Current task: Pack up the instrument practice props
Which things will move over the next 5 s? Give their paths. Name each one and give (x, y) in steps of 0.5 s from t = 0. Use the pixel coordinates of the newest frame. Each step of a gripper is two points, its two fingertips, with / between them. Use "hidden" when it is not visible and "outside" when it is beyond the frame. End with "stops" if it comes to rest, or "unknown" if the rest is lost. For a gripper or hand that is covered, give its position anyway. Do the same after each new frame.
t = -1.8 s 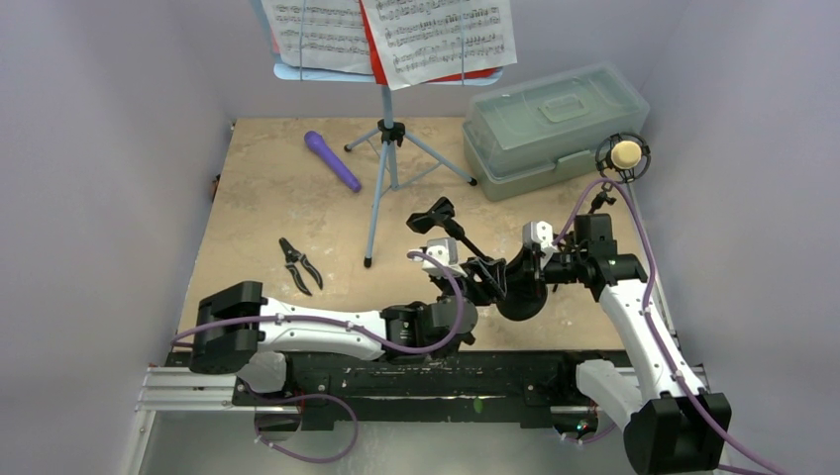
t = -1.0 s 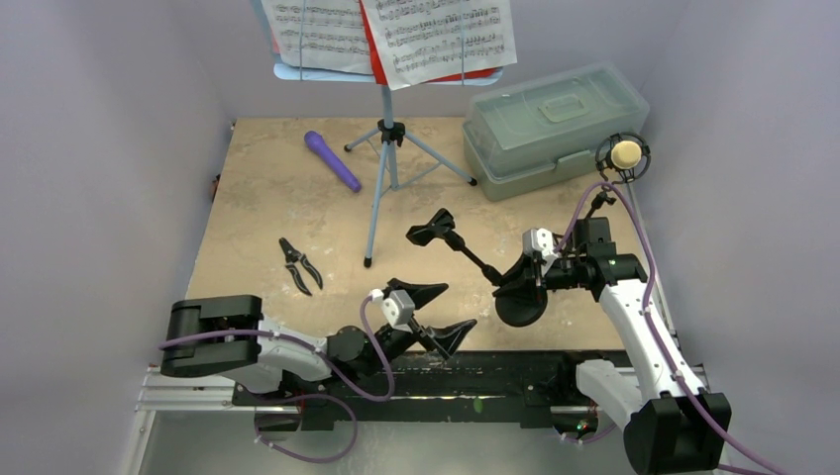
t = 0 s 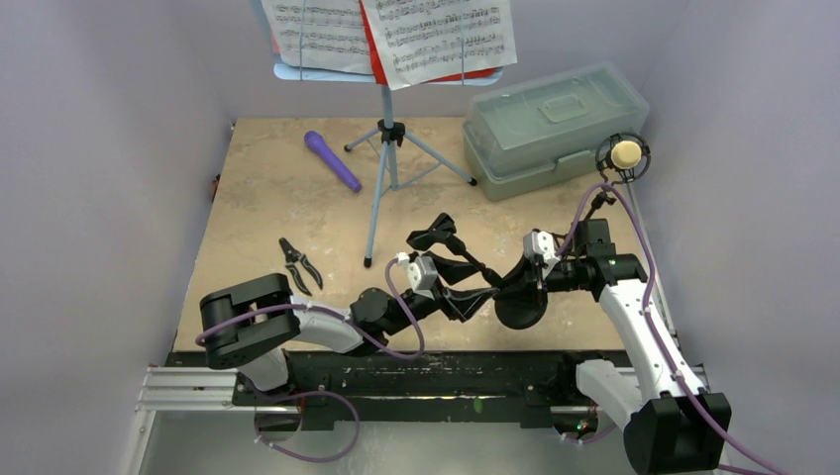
robot's left gripper: (486, 266)/(498, 287) (495, 272)/(497, 277) (491, 270)/(496, 274) (494, 260)/(501, 260) (471, 256)/(503, 263) (452, 269)/(480, 300) (458, 256)/(480, 290) (477, 264)/(490, 294) (491, 269)/(500, 297) (490, 263)/(498, 287) (494, 265)/(498, 277)

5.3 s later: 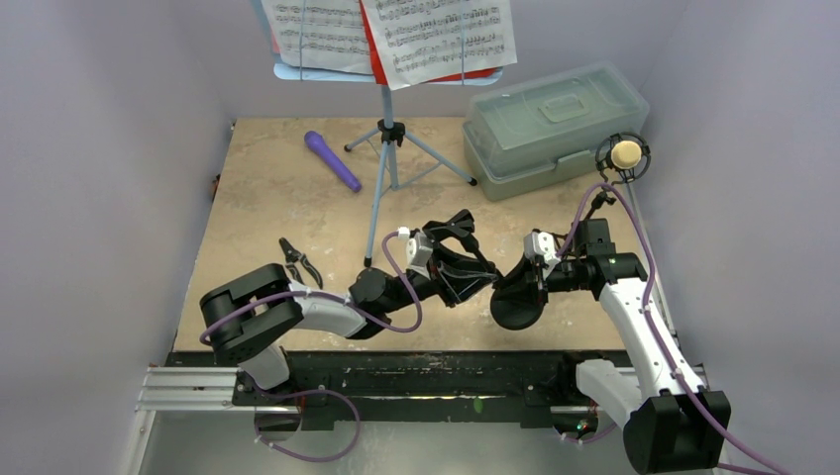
robot's left gripper: (495, 266)/(498, 274) (493, 268)/(497, 274) (485, 263)/(495, 271) (459, 271)/(479, 298) (445, 254)/(459, 285) (447, 225)/(452, 229) (451, 207)/(453, 207) (446, 205)/(447, 205) (481, 239)/(482, 239) (482, 239)/(494, 245) (445, 258)/(470, 285)

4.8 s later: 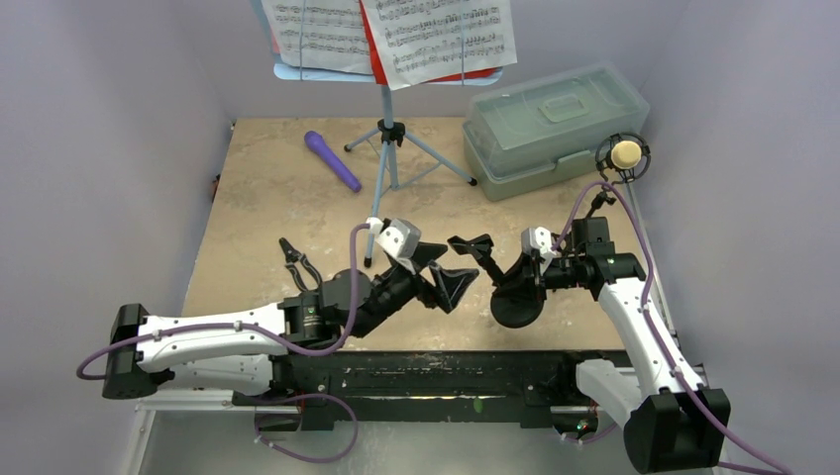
black round-base microphone stand: (501, 281) (501, 281) (501, 281) (501, 281) (501, 281) (501, 280) (485, 272) (439, 257) (386, 240) (352, 223) (314, 201)
robot's left gripper: (448, 247)/(478, 269) (447, 283)/(468, 312) (467, 279)/(492, 310) (474, 268)/(498, 290) (483, 262)/(504, 280) (493, 262)/(505, 273) (490, 262)/(495, 266) (443, 241)/(450, 245) (382, 225)/(390, 226) (345, 210)/(354, 210) (306, 192)/(314, 190)
robot's right gripper: (492, 291)/(492, 285) (492, 291)/(492, 285) (492, 291)/(492, 284) (492, 291)/(492, 284) (492, 291)/(492, 284) (492, 291)/(492, 284) (491, 303)/(491, 272) stops

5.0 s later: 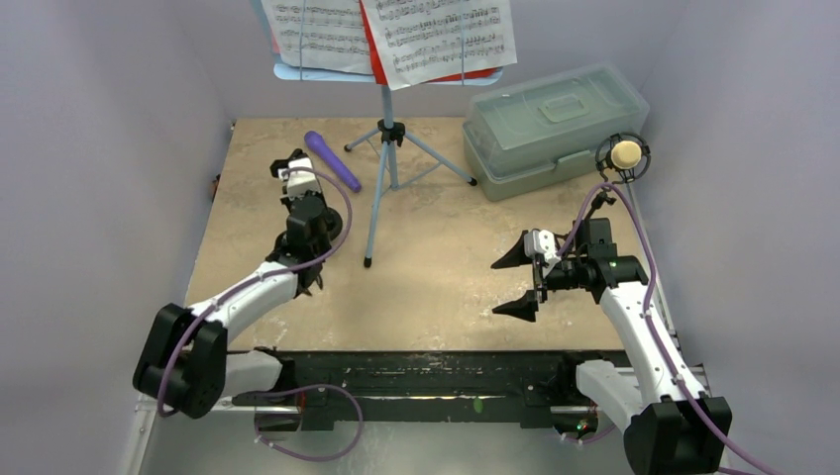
black round-base microphone stand: (311, 199) (292, 170) (286, 157) stops
robot's left gripper: (304, 191)/(311, 189) (275, 167)/(281, 165) (263, 145)/(297, 131) (259, 172)/(293, 154) (257, 209)/(292, 188) (279, 205)/(317, 193) stops
robot's right gripper: (492, 309)/(491, 267) (492, 309)/(491, 267) (492, 309)/(491, 267) (492, 308)/(492, 267) (496, 309)/(496, 266) (506, 300)/(510, 255) (533, 254)/(557, 206) (578, 183)/(632, 151) (593, 156)/(647, 139) (593, 155)/(644, 142) (599, 157)/(642, 148)

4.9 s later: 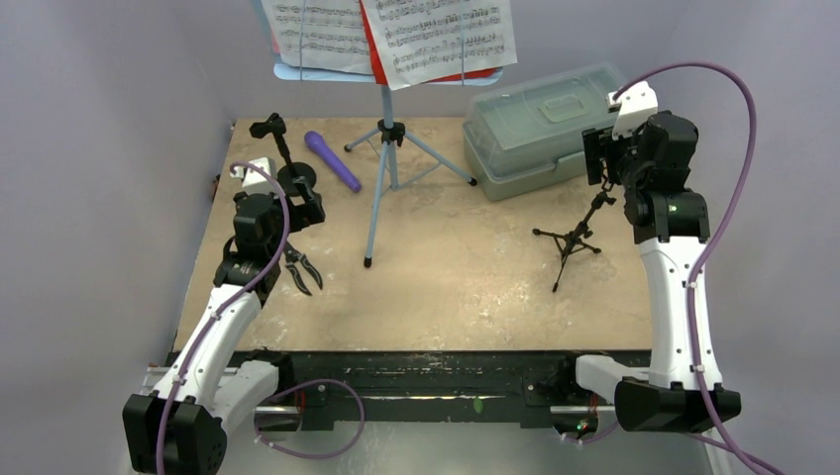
cream toy microphone: hidden hidden hidden hidden (644, 139) (604, 157) (532, 215) (485, 267) (476, 279) stops
robot's left gripper: (279, 204)/(318, 195) (279, 205)/(318, 196) (279, 205)/(318, 196) (279, 205)/(318, 196) (279, 205)/(318, 196) (303, 199)/(340, 202) (358, 204)/(380, 226) (411, 236)/(423, 265) (441, 251)/(460, 269) (462, 271)/(468, 299) (469, 282)/(473, 303)
robot's right gripper: (597, 157)/(644, 146) (605, 155)/(641, 147) (613, 154)/(640, 148) (627, 141)/(657, 135) (646, 129)/(682, 121) (621, 143)/(654, 130) (535, 209)/(551, 193) (501, 255)/(506, 239) (500, 263)/(501, 246) stops

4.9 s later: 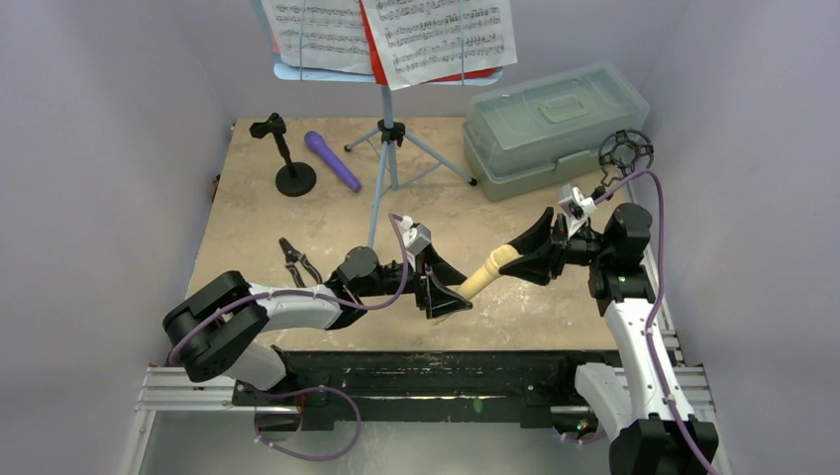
cream toy microphone: (475, 282) (475, 284) (465, 285) (423, 268) (363, 238) (325, 214) (325, 202) (327, 194) stops
robot's left gripper: (468, 281)/(472, 304) (473, 290)/(475, 300) (466, 293)/(468, 302) (436, 282)/(442, 288) (354, 249)/(366, 246) (326, 222)/(338, 216) (326, 200)/(337, 195) (324, 195)/(334, 190) (327, 190)/(337, 185) (320, 190)/(346, 176) (314, 184)/(344, 169)

